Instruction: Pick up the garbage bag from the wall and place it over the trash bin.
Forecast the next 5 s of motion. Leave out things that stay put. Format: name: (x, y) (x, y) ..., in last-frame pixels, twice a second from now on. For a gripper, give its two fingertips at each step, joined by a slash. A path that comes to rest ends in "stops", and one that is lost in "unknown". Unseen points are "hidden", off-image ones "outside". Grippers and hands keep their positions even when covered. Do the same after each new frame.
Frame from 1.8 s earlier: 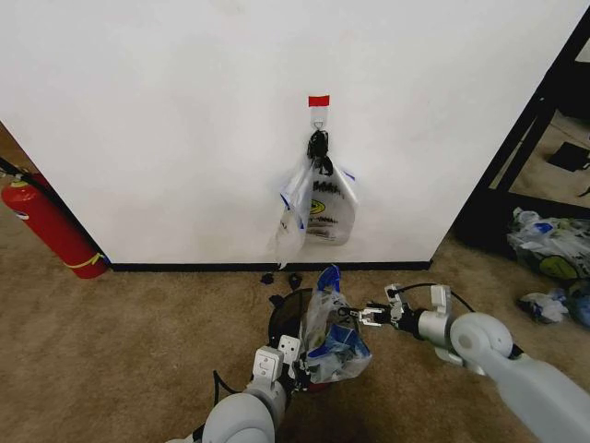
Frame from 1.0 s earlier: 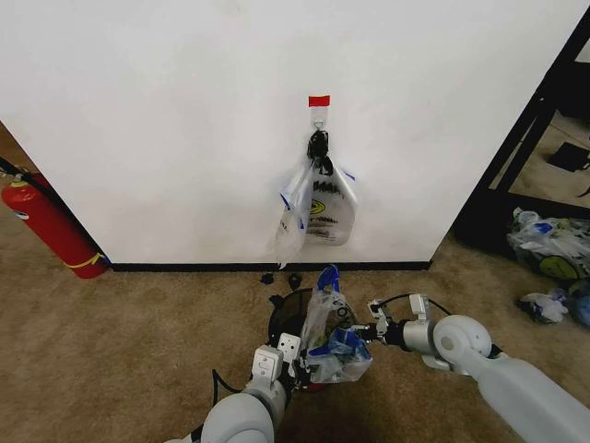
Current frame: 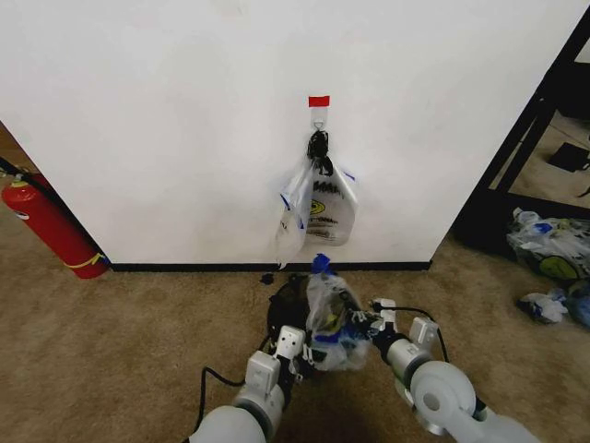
clear plastic bag with blue handles: (336, 318) (330, 299) (329, 289) (331, 286) (317, 310) (307, 326) (308, 323) (311, 323) (313, 321) (316, 318) (319, 311)
black mesh trash bin: (312, 324) (321, 303) (327, 293) (332, 291) (318, 313) (308, 326) (310, 324) (313, 325) (316, 323) (320, 321) (323, 314)
robot's left gripper: (315, 343)/(315, 343) (283, 320)/(283, 320) (268, 312)/(268, 312) (263, 307)/(275, 312) (277, 277)/(307, 298) (273, 258)/(300, 275) (281, 268)/(289, 273) (273, 261)/(273, 261) (263, 272)/(263, 272) (262, 271)/(268, 274) (253, 264)/(274, 276)
robot's right gripper: (342, 305)/(342, 305) (369, 288)/(368, 288) (371, 284)/(371, 284) (378, 274)/(378, 274) (356, 294)/(355, 294) (345, 293)/(345, 293) (348, 290)/(348, 290) (348, 289)/(348, 290) (355, 290)/(354, 291) (354, 285)/(354, 285) (365, 282)/(364, 282)

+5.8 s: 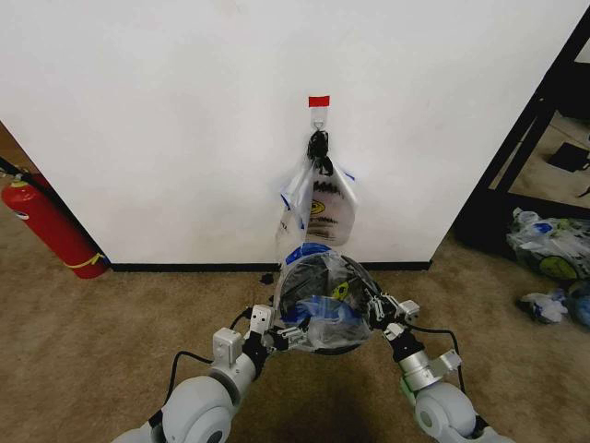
clear plastic bag with blue handles: (324, 301) (326, 299) (327, 298) (325, 298) (324, 297) (328, 294) (333, 292) (335, 293) (337, 297) (337, 294) (333, 297)
black mesh trash bin: (327, 304) (329, 302) (330, 301) (328, 301) (327, 300) (330, 296) (335, 289) (337, 290) (339, 301) (343, 294) (339, 296)
robot's left gripper: (275, 308)/(308, 317) (280, 305)/(311, 315) (279, 297)/(314, 311) (292, 306)/(317, 315) (302, 308)/(311, 312) (321, 313)/(321, 313) (336, 356)/(336, 356) (302, 338)/(303, 339) (292, 340)/(292, 340) (288, 336)/(294, 353) (254, 300)/(267, 335)
robot's right gripper: (365, 277)/(365, 277) (365, 277)/(365, 277) (368, 276)/(367, 276) (365, 275)/(365, 275) (365, 276)/(365, 276) (369, 273)/(369, 273) (377, 269)/(376, 269) (374, 269)/(374, 269) (375, 276)/(374, 276) (382, 267)/(382, 267) (383, 269)/(383, 269)

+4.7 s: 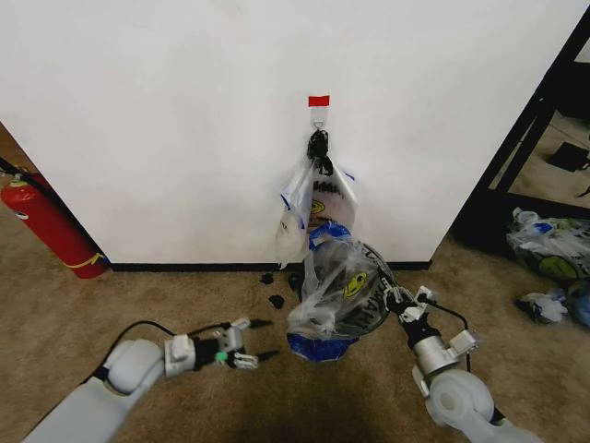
clear plastic bag with blue handles: (337, 293) (330, 301) (326, 305) (325, 305) (324, 305) (320, 308) (316, 311) (315, 311) (329, 300) (322, 298) (306, 306)
black mesh trash bin: (344, 291) (336, 299) (332, 303) (331, 301) (331, 299) (327, 302) (322, 306) (322, 306) (335, 294) (325, 295) (309, 304)
robot's left gripper: (285, 335)/(292, 362) (254, 256)/(280, 277) (270, 262)/(296, 260) (272, 263)/(285, 262) (270, 261)/(270, 261) (270, 249)/(270, 249) (265, 247)/(268, 248) (235, 260)/(253, 263) (247, 250)/(270, 262) (284, 280)/(312, 285) (286, 296)/(295, 297)
robot's right gripper: (382, 268)/(382, 267) (374, 274)/(374, 274) (366, 275)/(366, 275) (366, 272)/(365, 272) (368, 272)/(368, 272) (363, 274)/(363, 274) (360, 275)/(360, 275) (360, 281)/(360, 281) (376, 274)/(376, 274) (365, 276)/(364, 276) (341, 281)/(341, 281)

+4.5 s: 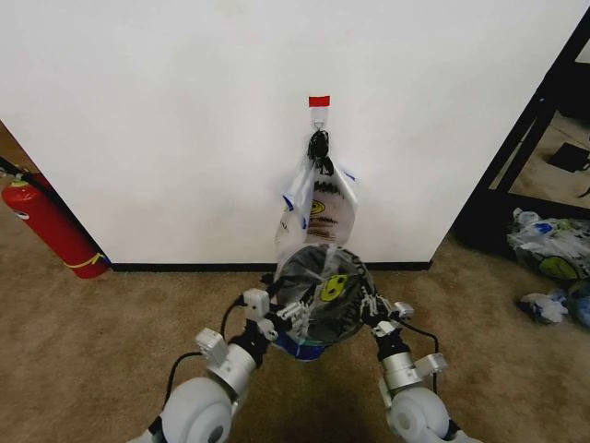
clear plastic bag with blue handles: (322, 298) (305, 307) (292, 314) (276, 324) (265, 332) (271, 330) (269, 330) (266, 329) (264, 328) stops
black mesh trash bin: (324, 295) (308, 305) (295, 313) (279, 322) (274, 329) (278, 328) (276, 328) stops
robot's left gripper: (284, 280)/(312, 286) (286, 296)/(295, 297) (288, 302)/(288, 302) (283, 297)/(283, 297) (286, 293)/(286, 293) (278, 294)/(278, 294) (292, 290)/(292, 290) (284, 292)/(284, 292) (298, 297)/(298, 297) (287, 298)/(287, 298) (308, 290)/(308, 290)
robot's right gripper: (364, 276)/(364, 276) (341, 281)/(341, 281) (332, 284)/(332, 285) (317, 293)/(316, 294) (311, 301)/(311, 301) (318, 295)/(318, 296) (308, 303)/(308, 304) (314, 300)/(313, 300) (307, 303)/(307, 304) (311, 299)/(310, 299) (307, 303)/(307, 303)

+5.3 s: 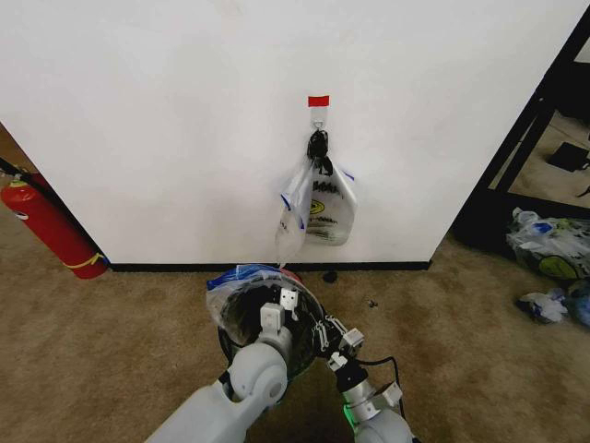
clear plastic bag with blue handles: (266, 322) (276, 316) (302, 300) (316, 291) (314, 290) (313, 290) (315, 291) (318, 292) (322, 293) (322, 288) (322, 283)
black mesh trash bin: (272, 326) (279, 317) (305, 299) (319, 288) (316, 288) (313, 288) (318, 288) (322, 289) (325, 289) (323, 284) (322, 281)
robot's left gripper: (306, 296)/(306, 296) (290, 299)/(290, 299) (292, 305)/(299, 307) (264, 305)/(290, 314) (249, 300)/(278, 310) (260, 302)/(271, 305) (266, 303)/(266, 304) (265, 301)/(265, 301) (271, 309)/(271, 309) (277, 307)/(277, 307) (266, 296)/(284, 301)
robot's right gripper: (310, 299)/(309, 299) (318, 291)/(317, 291) (343, 284)/(342, 284) (355, 279)/(355, 279) (351, 277)/(350, 277) (351, 276)/(351, 276) (354, 279)/(354, 279) (360, 285)/(360, 285) (365, 285)/(365, 285) (358, 283)/(357, 283) (362, 281)/(361, 281)

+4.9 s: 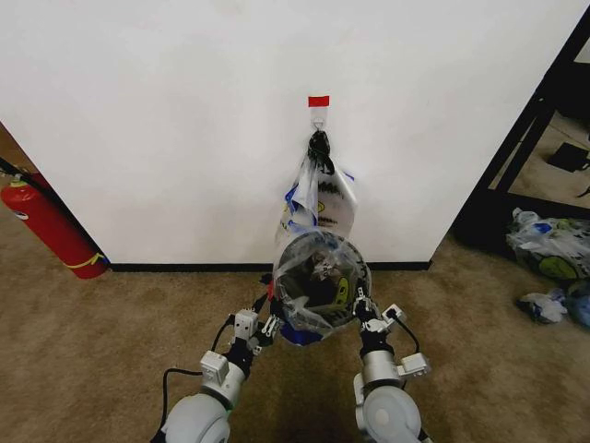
clear plastic bag with blue handles: (322, 283) (321, 284) (320, 284) (319, 284) (319, 285) (319, 288) (316, 300) (313, 312) (309, 321) (305, 326) (301, 330)
black mesh trash bin: (322, 281) (322, 281) (323, 281) (324, 281) (323, 283) (321, 286) (319, 299) (316, 312) (313, 321) (308, 326) (303, 331)
robot's left gripper: (269, 297)/(283, 301) (256, 306)/(289, 319) (261, 325)/(297, 341) (254, 323)/(288, 336) (245, 318)/(278, 327) (247, 328)/(279, 339) (266, 322)/(294, 345) (215, 271)/(244, 289) (222, 246)/(250, 264) (234, 259)/(259, 282) (232, 254)/(256, 274)
robot's right gripper: (360, 281)/(360, 281) (363, 281)/(363, 281) (365, 281)/(365, 281) (363, 280)/(363, 280) (362, 287)/(362, 286) (362, 286)/(362, 286) (366, 285)/(366, 284) (357, 289)/(357, 289) (348, 293)/(347, 294) (345, 294)/(345, 295) (338, 297)/(337, 297)

